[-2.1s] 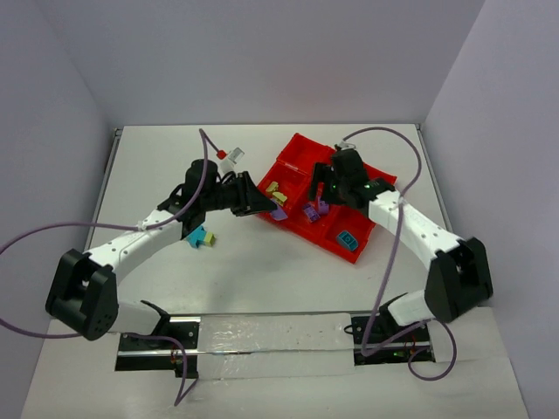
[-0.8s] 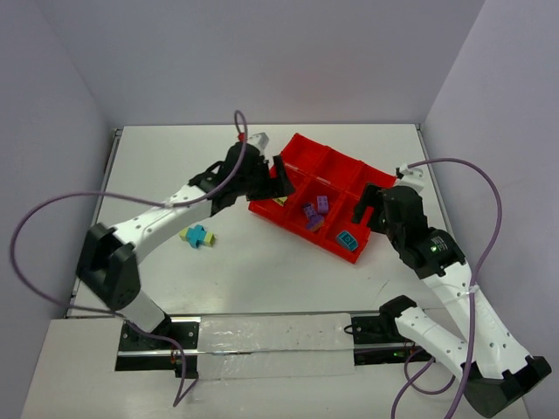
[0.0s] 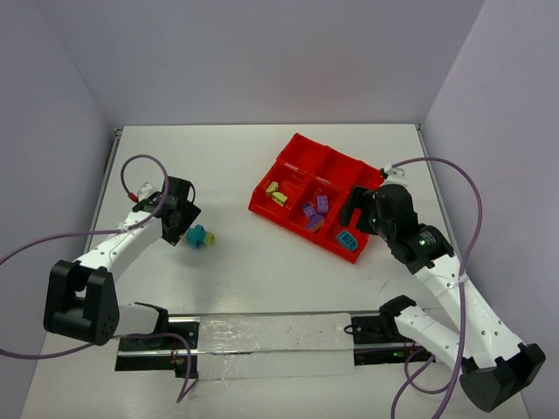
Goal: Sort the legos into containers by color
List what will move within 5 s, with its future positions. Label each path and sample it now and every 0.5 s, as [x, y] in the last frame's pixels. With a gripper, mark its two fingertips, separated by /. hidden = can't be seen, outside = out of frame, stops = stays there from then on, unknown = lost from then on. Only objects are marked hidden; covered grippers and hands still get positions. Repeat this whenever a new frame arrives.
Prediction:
small lime lego brick: [209, 239] [209, 239] [210, 237] [211, 234] [236, 216] [247, 216] [249, 220] [263, 229] [274, 228] [282, 227] [286, 227]
small teal lego brick: [202, 237] [202, 237] [203, 234] [205, 229] [231, 210] [244, 210] [246, 213] [260, 222] [272, 222] [279, 220] [283, 220]
long teal lego brick: [197, 237] [197, 237] [198, 233] [201, 227] [228, 205] [241, 204] [239, 203] [234, 202] [225, 219] [224, 237] [224, 237]
small teal lego brick: [191, 235] [191, 235] [193, 231] [195, 224] [223, 202] [237, 200] [236, 198] [230, 198] [221, 214] [221, 232] [221, 232]
small lime lego brick: [185, 233] [185, 233] hidden hidden hidden hidden hidden hidden hidden hidden [218, 227]
robot's left gripper: [179, 236]/[194, 217] [182, 240]/[192, 223] [186, 236]/[191, 227] [190, 230]/[196, 222] [225, 192]/[232, 185] [235, 198]/[242, 192] [233, 197]/[241, 191] [226, 194]/[233, 187] [215, 220]/[223, 214] [204, 237]/[225, 223] [212, 196]/[233, 187]
robot's right gripper: [341, 211]/[369, 217] [337, 213]/[365, 217] [336, 214]/[363, 218] [328, 215]/[354, 218] [262, 230]/[286, 228] [244, 216]/[262, 214] [244, 214]/[254, 214] [261, 228]/[270, 226] [274, 225]/[284, 224] [280, 224]/[290, 222] [285, 225]/[292, 223]

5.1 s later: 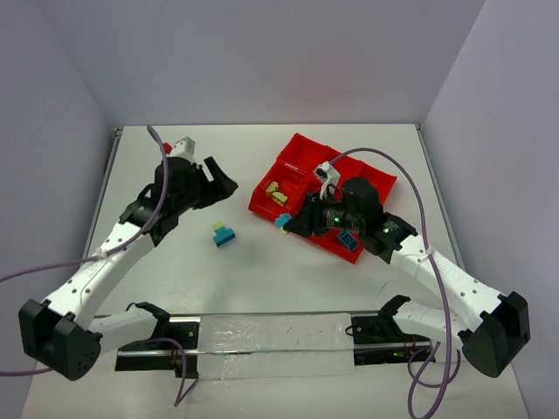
small lime lego brick: [286, 228] [283, 235] [279, 240] [280, 239] [286, 230] [287, 209] [283, 185] [290, 184] stops
small teal lego brick: [283, 221] [280, 228] [277, 233] [277, 232] [261, 214] [240, 195] [232, 190] [248, 173] [284, 150] [299, 150] [310, 158]
robot's left gripper: [216, 192]/[236, 184] [261, 212]/[268, 218] [275, 230]/[276, 237] [277, 235]/[277, 237] [260, 216]/[262, 218] [235, 193]/[240, 192] [230, 193]/[236, 190] [241, 177]/[247, 174] [283, 150]/[290, 148] [294, 144]/[301, 141] [289, 151]/[307, 147]
robot's right gripper: [284, 226]/[291, 223] [280, 239]/[284, 234] [279, 239]/[282, 234] [278, 239]/[282, 234] [283, 233]/[288, 228] [288, 190]/[297, 190] [274, 183]/[292, 183] [288, 176]/[312, 177] [336, 185]/[363, 190] [348, 189]/[376, 196] [350, 193]/[378, 199]

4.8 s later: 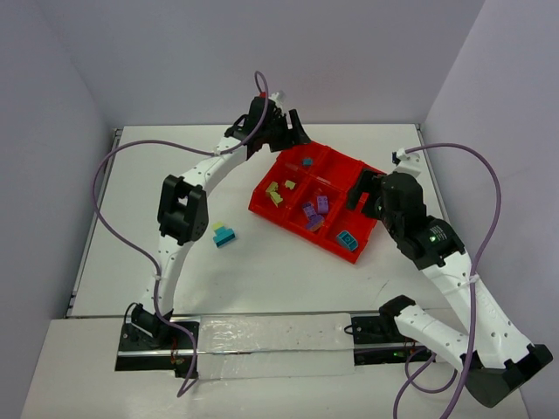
long teal lego brick: [224, 237] [224, 237] [224, 237] [224, 237] [224, 237] [227, 226] [243, 212] [242, 212] [245, 215] [282, 206] [301, 175]
small teal lego brick: [221, 232] [221, 232] [221, 232] [221, 232] [221, 232] [224, 220] [239, 206] [238, 206] [240, 207] [218, 210] hidden
small lime lego brick: [218, 227] [218, 227] [218, 227] [218, 227] [218, 227] hidden hidden hidden [238, 200] [232, 197] [231, 197]
robot's left gripper: [292, 147]/[310, 142] [251, 163]/[274, 157] [198, 218]/[222, 207] [205, 227]/[224, 218] [213, 230]/[223, 225] [219, 216]/[227, 212] [236, 201]/[243, 196] [237, 201]/[244, 196] [235, 200]/[242, 194] [227, 195]/[235, 190] [227, 196]/[235, 191]
robot's right gripper: [350, 191]/[378, 198] [345, 198]/[373, 204] [336, 201]/[362, 205] [335, 202]/[361, 207] [335, 203]/[361, 207] [311, 206]/[335, 208] [251, 228]/[273, 225] [237, 214]/[250, 213] [243, 215]/[251, 214] [280, 211]/[289, 211] [299, 176]/[309, 178]

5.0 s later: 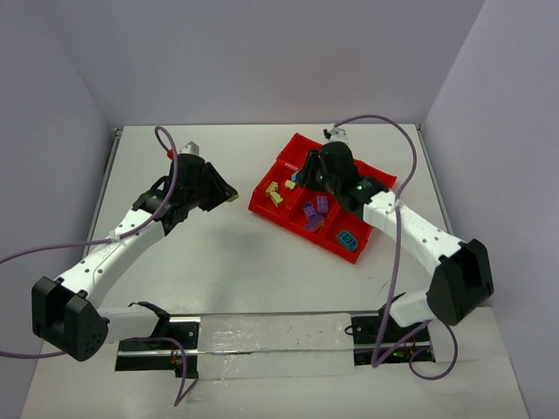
long teal lego brick: [301, 175] hidden [310, 160] stops
small lime lego brick: [231, 197] [232, 199] [236, 203] [243, 204] [247, 203] [257, 198] [267, 191] [274, 189] [276, 193] stops
robot's left gripper: [227, 196]/[235, 191] [228, 198]/[235, 193] [232, 202]/[240, 197] [242, 204]/[250, 199] [244, 202]/[252, 197] [248, 199]/[256, 195] [267, 183]/[275, 180] [272, 188]/[280, 186] [269, 194]/[283, 190] [265, 190]/[287, 186] [225, 165]/[251, 158]
robot's right gripper: [299, 176]/[309, 178] [299, 149]/[310, 151] [301, 152]/[319, 155] [317, 163]/[337, 167] [319, 165]/[335, 168] [319, 166]/[333, 169] [311, 157]/[327, 159] [300, 145]/[316, 146] [303, 145]/[319, 147] [303, 143]/[319, 145] [310, 151]/[327, 153]

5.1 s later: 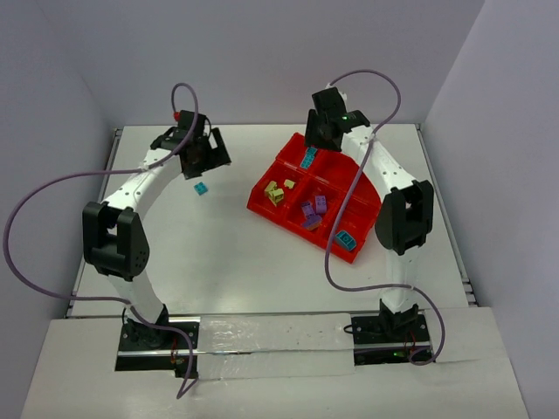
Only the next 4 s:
small teal lego brick: [201, 189] [201, 189] [199, 190] [200, 190] [202, 187] [251, 165] [291, 152] [299, 160] [299, 165]
robot's left gripper: [203, 173]/[229, 163] [192, 191]/[217, 179] [189, 200]/[206, 189] [189, 195]/[207, 185] [197, 187]/[204, 184] [251, 158]/[258, 157] [293, 142]/[299, 141] [297, 153]/[313, 146] [278, 120]/[299, 119]
robot's right gripper: [311, 145]/[329, 148] [310, 148]/[331, 151] [311, 147]/[331, 150] [310, 147]/[331, 150] [311, 149]/[332, 153] [319, 154]/[340, 158] [342, 164]/[364, 172] [357, 174]/[379, 183] [353, 180]/[382, 191]

